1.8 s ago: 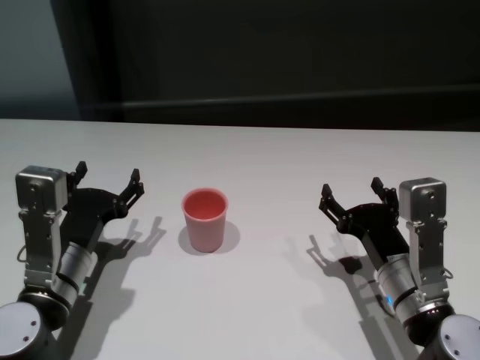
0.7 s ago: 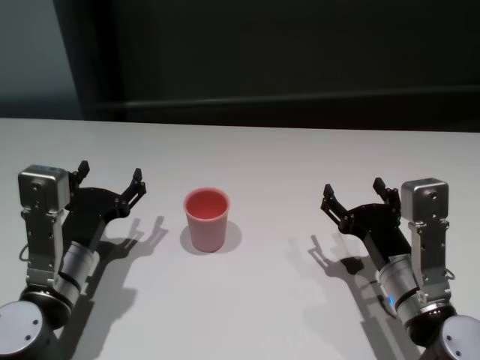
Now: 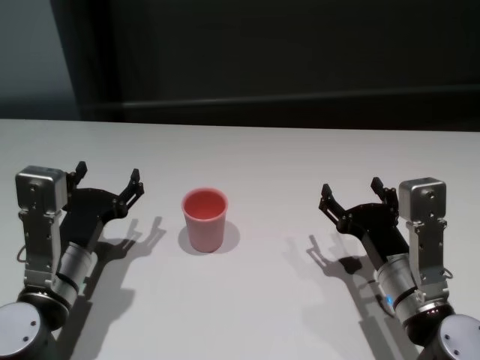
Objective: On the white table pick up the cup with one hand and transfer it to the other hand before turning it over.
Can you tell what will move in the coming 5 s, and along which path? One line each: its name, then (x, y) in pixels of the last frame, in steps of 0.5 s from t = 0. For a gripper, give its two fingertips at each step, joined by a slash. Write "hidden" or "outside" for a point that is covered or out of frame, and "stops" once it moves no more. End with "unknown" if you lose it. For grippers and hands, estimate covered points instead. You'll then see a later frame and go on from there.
robot's left gripper: (84, 159)/(134, 166) (84, 159)/(134, 166) (84, 159)/(134, 166) (84, 159)/(134, 166) (84, 159)/(134, 166) (80, 150)/(130, 160) (89, 134)/(139, 155) (119, 120)/(163, 158) (148, 104)/(179, 156) (175, 120)/(189, 177) (192, 156)/(189, 212)

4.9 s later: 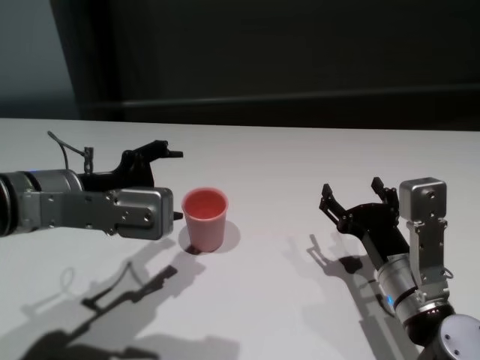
pink plastic cup: (205, 219) (205, 219) (205, 219) (205, 219) (205, 219) (205, 218) (207, 215) (218, 197) (225, 163) (224, 124) (225, 98)
robot's left gripper: (189, 149)/(190, 205) (200, 177)/(188, 230) (211, 189)/(193, 238) (219, 197)/(198, 243) (221, 201)/(199, 244) (220, 203)/(202, 239) (217, 209)/(207, 229) (218, 211)/(215, 218) (228, 178)/(227, 182) (228, 136)/(229, 139) (230, 108)/(231, 112)

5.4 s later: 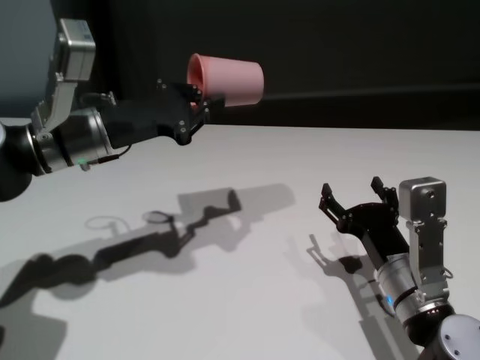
pink plastic cup: (224, 81) (227, 85) (230, 90) stops
robot's right gripper: (330, 185)/(377, 180) (330, 185)/(377, 180) (330, 185)/(377, 180) (330, 185)/(377, 180) (333, 187)/(378, 187) (341, 184)/(377, 194) (332, 167)/(358, 182) (320, 149)/(337, 166) (313, 133)/(319, 154) (298, 120)/(299, 145) (284, 106)/(284, 132)

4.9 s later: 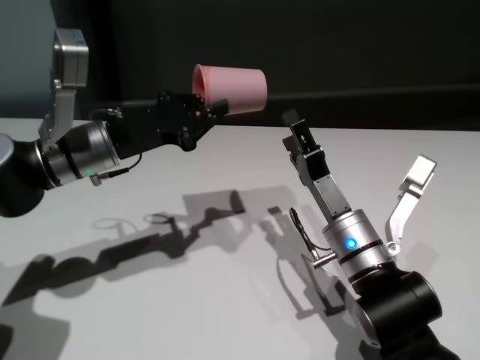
robot's right gripper: (286, 109)/(286, 135) (282, 92)/(281, 118) (282, 77)/(280, 104) (279, 70)/(274, 98) (271, 68)/(265, 97) (261, 69)/(255, 98) (252, 67)/(246, 96) (243, 68)/(238, 97) (239, 69)/(235, 97) (241, 71)/(237, 96) (244, 71)/(240, 95)

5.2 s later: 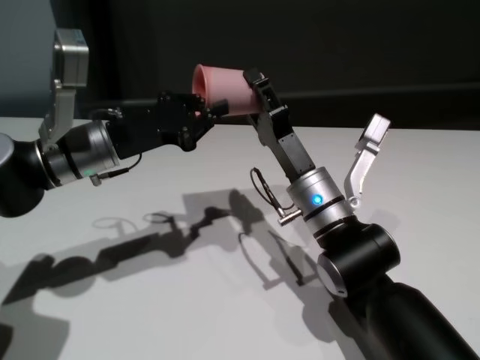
robot's left gripper: (229, 95)/(230, 97) (229, 94)/(230, 97) (229, 94)/(230, 97) (229, 94)/(230, 97) (229, 93)/(232, 98) (227, 87)/(236, 101) (207, 79)/(227, 105) (172, 76)/(204, 107) (129, 80)/(170, 106) (99, 106)/(144, 123) (96, 137)/(141, 146)
robot's right gripper: (245, 70)/(241, 93) (249, 65)/(244, 87) (251, 63)/(245, 85) (250, 65)/(245, 86) (250, 65)/(245, 87) (250, 66)/(245, 87) (253, 65)/(247, 87) (255, 66)/(250, 88) (255, 68)/(250, 89) (254, 71)/(249, 92) (252, 73)/(248, 94)

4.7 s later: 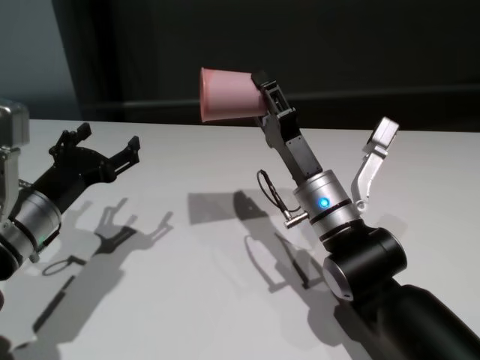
pink plastic cup: (235, 94) (232, 96) (229, 100) (231, 111) (240, 126) (264, 157) (260, 176) (256, 187) (252, 198) (250, 207) (251, 214)
robot's left gripper: (95, 119)/(140, 132) (101, 148)/(145, 155) (116, 165)/(157, 169) (121, 168)/(162, 173) stops
robot's right gripper: (253, 72)/(249, 93) (250, 74)/(247, 95) (246, 77)/(244, 98) (244, 84)/(243, 105) (258, 104)/(264, 121) (269, 131)/(288, 140) (254, 154)/(282, 153) (243, 169)/(273, 160) (240, 182)/(270, 170) (236, 189)/(266, 178) (232, 196)/(263, 184)

